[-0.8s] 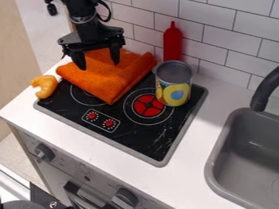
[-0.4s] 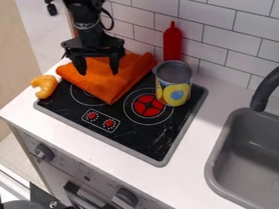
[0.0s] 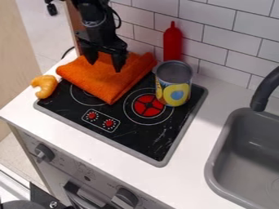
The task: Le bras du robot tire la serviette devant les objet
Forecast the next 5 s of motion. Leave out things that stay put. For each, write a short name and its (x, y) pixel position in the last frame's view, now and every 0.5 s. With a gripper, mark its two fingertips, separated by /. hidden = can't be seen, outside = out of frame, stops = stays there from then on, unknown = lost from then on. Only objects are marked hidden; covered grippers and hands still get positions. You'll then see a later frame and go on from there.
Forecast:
orange towel: (107, 72) (107, 72) (107, 72) (108, 72) (109, 74) (111, 79) (111, 87) (111, 98) (111, 110) (113, 122) (115, 136)
black robot gripper: (92, 65)/(118, 72) (95, 66)/(113, 75) (98, 69)/(106, 74) (101, 75)/(104, 76) (104, 78)/(107, 79) (107, 82)/(111, 83) (109, 91)/(113, 92) (110, 103)/(113, 104) (111, 116)/(114, 117) (111, 127)/(115, 128) (112, 140)/(116, 140)

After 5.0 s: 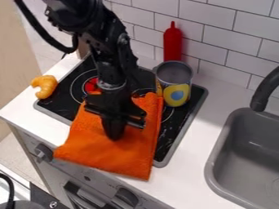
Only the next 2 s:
black robot gripper: (112, 140)/(116, 140) (118, 125)/(122, 126) (109, 104)/(112, 104) (105, 95)/(108, 96) (102, 90)/(106, 92)

